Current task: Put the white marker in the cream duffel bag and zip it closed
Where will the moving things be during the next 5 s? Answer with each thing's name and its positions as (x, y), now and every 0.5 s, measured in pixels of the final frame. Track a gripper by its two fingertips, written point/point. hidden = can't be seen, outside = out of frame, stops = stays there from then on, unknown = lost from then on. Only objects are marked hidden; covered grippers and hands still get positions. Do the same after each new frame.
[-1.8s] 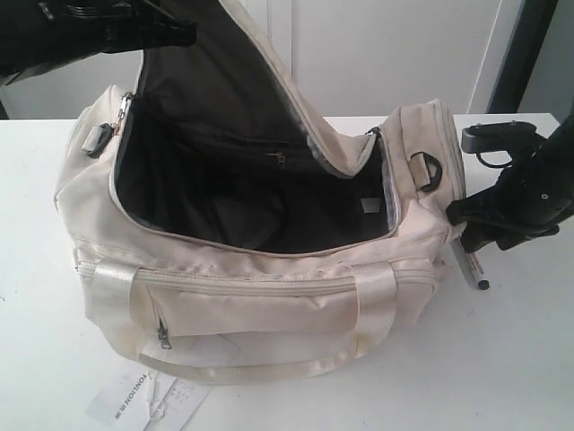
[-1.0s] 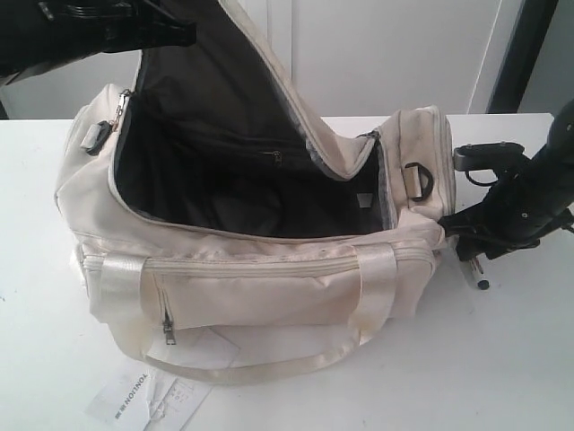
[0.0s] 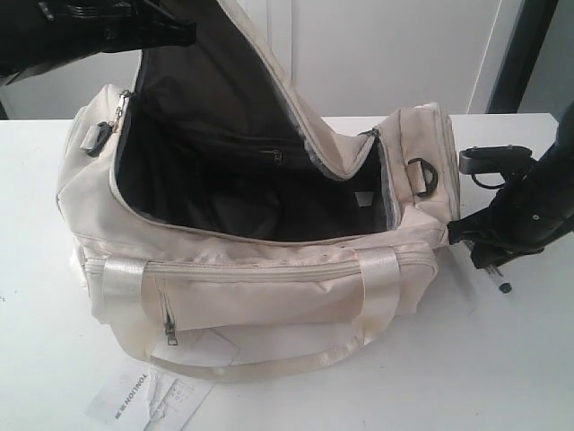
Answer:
white marker with black cap: (480, 250) (515, 221) (510, 144) (485, 74) (352, 72) (243, 97) hidden hidden hidden hidden hidden
right gripper: (476, 264)/(473, 244) (513, 233)/(507, 215) (504, 175)/(502, 158) (474, 115)/(477, 98) (345, 112)/(349, 91) (245, 133)/(252, 117) (230, 154)/(226, 134) (240, 174)/(225, 148) (234, 210)/(222, 189) (230, 291)/(225, 274) (329, 166)/(325, 152)

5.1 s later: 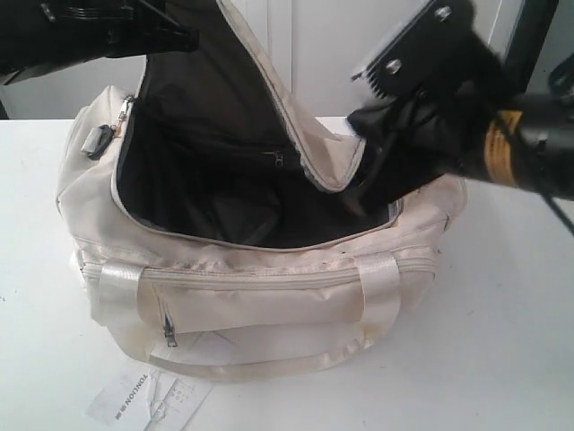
cream duffel bag: (257, 214) (257, 216) (257, 218) (256, 230) (256, 235) stops
left gripper: (195, 34)/(189, 14) (197, 48)/(191, 27) (199, 61)/(192, 40) (175, 153)/(182, 133) (133, 182)/(145, 166) (95, 162)/(102, 141) (67, 139)/(67, 104) (47, 122)/(42, 77) (60, 133)/(61, 91) (74, 139)/(80, 105) (80, 140)/(100, 119)
right gripper: (353, 131)/(350, 117) (391, 214)/(393, 197) (429, 296)/(436, 277) (412, 263)/(421, 246) (395, 239)/(403, 221) (324, 215)/(332, 195) (218, 186)/(227, 168) (129, 165)/(140, 147) (108, 171)/(124, 155) (98, 175)/(119, 159) (103, 163)/(123, 147)

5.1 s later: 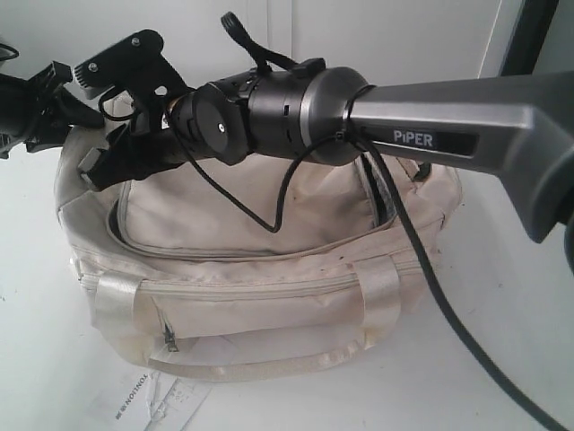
left gripper: (81, 140)/(104, 121) (82, 137)/(102, 122) (84, 134)/(99, 122) (84, 133)/(99, 122) (84, 133)/(99, 122) (88, 132)/(102, 123) (93, 131)/(107, 124) (96, 131)/(109, 124) (97, 132)/(110, 126) (88, 116)/(102, 94) (100, 123)/(112, 113)
right gripper: (104, 160)/(124, 144) (106, 167)/(126, 152) (107, 175)/(129, 160) (109, 177)/(129, 163) (112, 172)/(126, 162) (118, 173)/(129, 165) (123, 175)/(132, 169) (126, 178)/(134, 172) (126, 181)/(135, 176) (126, 178)/(134, 172) (126, 176)/(134, 171)

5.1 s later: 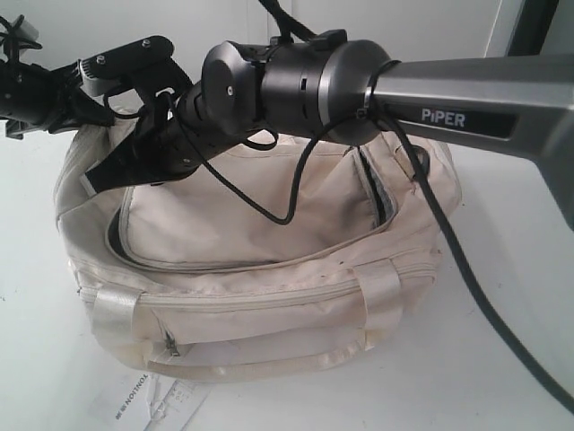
right gripper: (126, 176)/(134, 171) (126, 178)/(134, 173) (126, 180)/(134, 175) (126, 181)/(134, 177) (122, 190)/(130, 187) (121, 203)/(129, 201) (119, 210)/(127, 209) (120, 217)/(128, 217) (122, 226)/(130, 227) (124, 236)/(132, 237) (126, 246)/(134, 247)

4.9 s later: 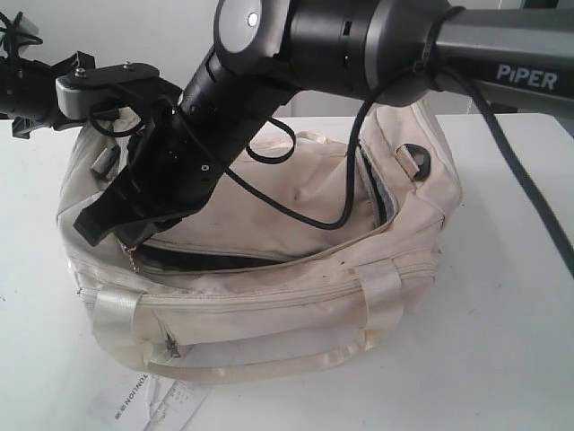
left gripper: (109, 121)/(119, 114) (109, 121)/(119, 114) (109, 121)/(119, 114) (90, 116)/(107, 101) (50, 112)/(82, 84) (48, 153)/(86, 128) (46, 194)/(89, 171) (61, 203)/(100, 181) (77, 215)/(106, 198) (86, 211)/(96, 201) (88, 212)/(98, 203)
right gripper: (126, 244)/(134, 245) (129, 254)/(137, 255) (132, 264)/(141, 266) (133, 270)/(142, 272) (130, 268)/(139, 271) (128, 265)/(137, 268) (126, 262)/(136, 265) (126, 261)/(135, 264) (126, 261)/(135, 264) (130, 265)/(139, 268) (138, 274)/(147, 277)

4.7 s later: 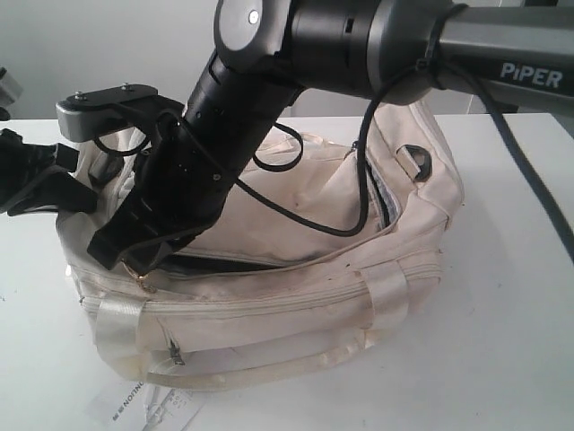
right gripper: (134, 271)/(143, 274) (140, 276)/(149, 279) (147, 281)/(156, 283) (155, 280)/(164, 283) (163, 278)/(173, 281) (174, 277)/(184, 279) (189, 277)/(199, 280) (202, 277)/(212, 280) (207, 275)/(218, 278) (228, 278)/(238, 281) (238, 267)/(249, 270)

